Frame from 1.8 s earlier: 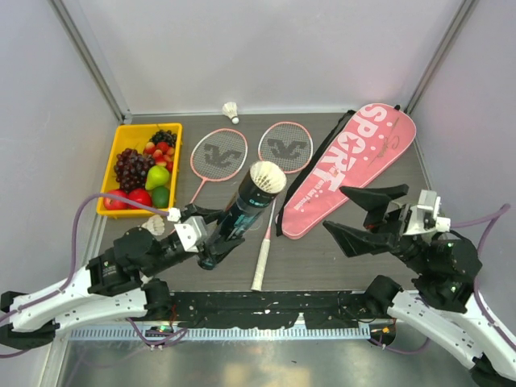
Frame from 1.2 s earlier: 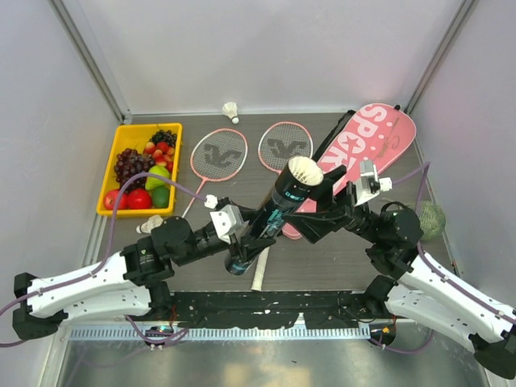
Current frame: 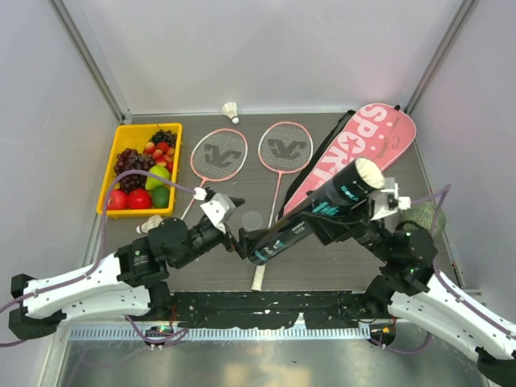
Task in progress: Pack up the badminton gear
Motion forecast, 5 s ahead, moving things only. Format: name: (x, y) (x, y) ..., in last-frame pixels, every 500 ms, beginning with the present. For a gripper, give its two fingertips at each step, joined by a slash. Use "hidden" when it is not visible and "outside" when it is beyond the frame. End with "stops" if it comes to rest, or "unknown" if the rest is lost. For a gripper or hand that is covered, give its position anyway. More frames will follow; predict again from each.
black shuttlecock tube: (316, 211) (335, 215) (349, 218) (367, 222) (397, 229) (414, 231) (418, 232) (413, 232) (372, 227) (332, 225) (308, 224)
white feather shuttlecock: (152, 227) (152, 227) hidden hidden (152, 227) (152, 227) (152, 227) (155, 226) (170, 215) (199, 198) (231, 195)
robot's left gripper: (245, 201)/(268, 228) (176, 188)/(197, 204) (143, 202)/(165, 200) (149, 224)/(166, 221) (146, 222)/(158, 221) (149, 223)/(157, 223) (150, 223)/(153, 224) (151, 224)/(151, 225) (148, 219)/(148, 219) (191, 197)/(192, 197) (216, 191)/(216, 191)
robot's right gripper: (300, 210)/(307, 191) (317, 213)/(327, 195) (331, 218)/(342, 197) (341, 223)/(354, 201) (374, 227)/(387, 202) (387, 226)/(403, 202) (392, 226)/(410, 203) (387, 226)/(405, 204) (356, 223)/(374, 204) (307, 232)/(321, 211) (289, 229)/(301, 208)

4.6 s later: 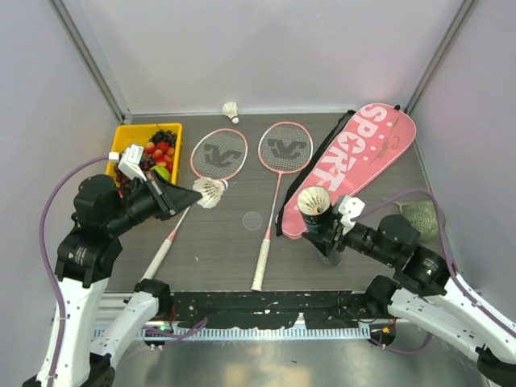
black shuttlecock tube: (321, 226) (302, 224) (300, 228) (299, 230) (297, 229) (295, 230) (298, 234) (304, 238) (306, 235) (308, 230) (312, 223)
white feather shuttlecock: (210, 191) (240, 196) (259, 206) (263, 211) (266, 208) (265, 207) (268, 211) hidden hidden hidden (301, 189)
robot's left gripper: (201, 192)/(201, 192) (226, 194)/(226, 194) (247, 209)/(247, 209) (245, 213)/(252, 209) (221, 196)/(221, 196) (252, 199)/(252, 199) (273, 209)/(273, 209) (280, 218)/(280, 218) (278, 216)/(280, 217) (248, 195)/(266, 207) (208, 147)/(235, 151)
robot's right gripper: (303, 232)/(316, 210) (284, 229)/(295, 208) (279, 234)/(289, 211) (277, 236)/(286, 212) (276, 236)/(286, 212) (275, 237)/(285, 214) (276, 240)/(286, 216) (281, 243)/(291, 220) (285, 241)/(295, 217) (279, 234)/(291, 212) (288, 230)/(302, 208)

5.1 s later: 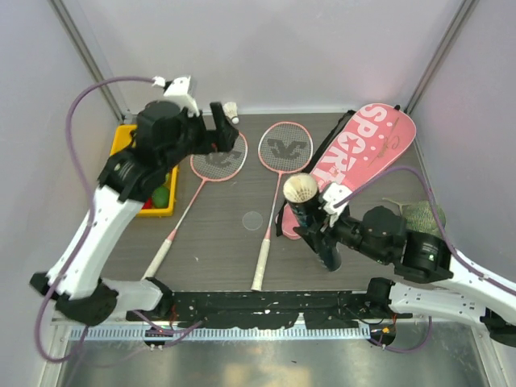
black shuttlecock tube: (313, 222) (347, 208) (367, 200) (376, 194) (385, 189) (395, 186) (411, 183) (418, 181) (426, 179) (414, 174) (411, 173)
white feather shuttlecock: (301, 189) (358, 171) (390, 160) (404, 155) (418, 153) (434, 154) (459, 154) (471, 153) (483, 152) (464, 143) (460, 141)
white feather shuttlecock: (231, 112) (231, 112) (231, 112) (231, 112) (232, 112) (232, 112) (232, 112) (233, 112) (235, 111) (235, 111) (242, 110)
robot's left gripper: (205, 132)/(237, 130) (223, 107)/(245, 99) (222, 116)/(236, 104) (219, 104)/(228, 90) (223, 115)/(231, 102) (230, 119)/(235, 108) (231, 122)/(235, 114) (234, 120)/(235, 119) (238, 103)/(241, 99) (219, 108)/(221, 103) (233, 112)/(235, 106)
robot's right gripper: (295, 226)/(311, 205) (325, 209)/(342, 189) (335, 203)/(353, 182) (343, 195)/(363, 174) (346, 192)/(367, 170) (356, 189)/(377, 167) (372, 184)/(395, 162) (384, 181)/(408, 159) (384, 178)/(408, 158) (374, 173)/(399, 153) (371, 172)/(396, 152)

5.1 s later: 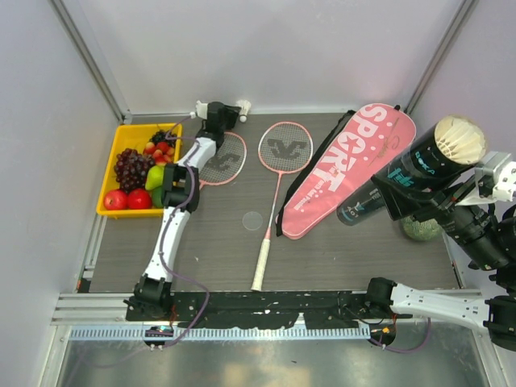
black shuttlecock tube: (411, 173) (418, 175) (421, 176) (408, 176) (322, 177) (284, 176) (258, 173) (231, 171) (215, 172) (199, 177) (203, 190)
white feather shuttlecock: (460, 141) (472, 144) (475, 147) (451, 148) (333, 131) (288, 119) (261, 108) (234, 97) hidden (200, 106) (212, 118)
white feather shuttlecock: (244, 110) (258, 112) (271, 112) stops
robot's left gripper: (238, 113)/(239, 107) (259, 121)/(263, 116) (256, 99)/(266, 91) (258, 117)/(268, 108) (213, 93)/(233, 87) (205, 176)/(222, 192) (223, 193)/(234, 209) (243, 190)/(246, 201) (222, 178)/(232, 186) (203, 192)/(218, 198) (205, 203)/(220, 211)
robot's right gripper: (370, 172)/(395, 152) (378, 175)/(402, 154) (379, 175)/(404, 155) (371, 175)/(397, 156) (299, 174)/(323, 160) (252, 156)/(272, 150) (223, 159)/(238, 151) (212, 165)/(223, 154) (239, 133)/(254, 123) (263, 89)/(282, 89) (273, 111)/(289, 117)

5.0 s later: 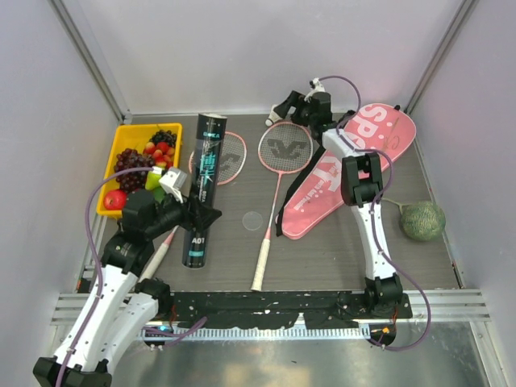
black shuttlecock tube: (203, 190) (203, 193) (204, 195) (204, 198) (205, 199) (205, 200) (206, 202) (213, 205) (229, 202) (235, 190) (234, 189)
white feather shuttlecock: (212, 119) (213, 121) (214, 123) (215, 125) (216, 127) (219, 130) (223, 137) (235, 157) (258, 182) (265, 161) hidden
white feather shuttlecock: (275, 114) (274, 115) (273, 116) (271, 116) (270, 117) (272, 112) (275, 112) (281, 129) (302, 128) (288, 141) (271, 150)
robot's left gripper: (205, 204)/(220, 211) (205, 209)/(220, 216) (206, 211)/(220, 218) (206, 211)/(220, 219) (206, 213)/(220, 220) (206, 213)/(221, 220) (203, 212)/(218, 221) (207, 217)/(220, 233) (220, 203)/(229, 224) (227, 191)/(236, 212) (226, 192)/(236, 212)
robot's right gripper: (273, 110)/(289, 116) (273, 97)/(287, 104) (271, 105)/(283, 112) (270, 112)/(277, 115) (271, 114)/(275, 116) (271, 112)/(271, 112) (277, 89)/(278, 89) (283, 119)/(283, 119) (310, 112)/(310, 112) (293, 127)/(294, 127) (261, 148)/(261, 148)

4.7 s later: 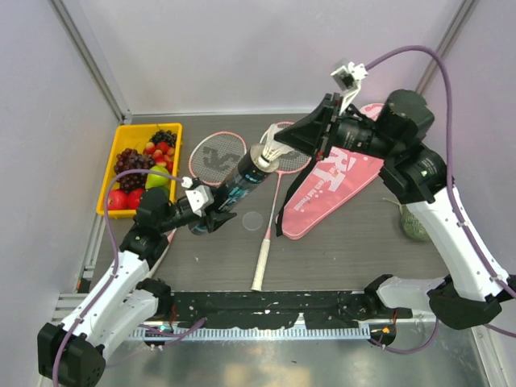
black shuttlecock tube: (234, 189) (233, 189) (233, 190) (232, 193) (232, 195) (230, 195) (229, 196) (220, 195) (197, 194) (184, 194) (183, 196)
white feather shuttlecock: (272, 146) (269, 154) (268, 159) hidden hidden hidden hidden hidden (199, 162) (197, 163) (195, 164)
robot's left gripper: (227, 192)/(236, 212) (225, 191)/(235, 211) (223, 192)/(233, 213) (222, 193)/(231, 214) (222, 195)/(231, 216) (219, 193)/(229, 214) (217, 193)/(227, 214) (216, 203)/(227, 222) (193, 198)/(209, 215) (171, 202)/(192, 213) (171, 203)/(192, 214)
robot's right gripper: (275, 135)/(276, 135) (258, 155)/(264, 146) (281, 146)/(283, 144) (255, 169)/(255, 169) (254, 172)/(254, 171) (262, 163)/(271, 156) (259, 168)/(264, 164) (249, 170)/(255, 164) (274, 160)/(291, 149) (269, 192)/(277, 189) (261, 214)/(266, 212)

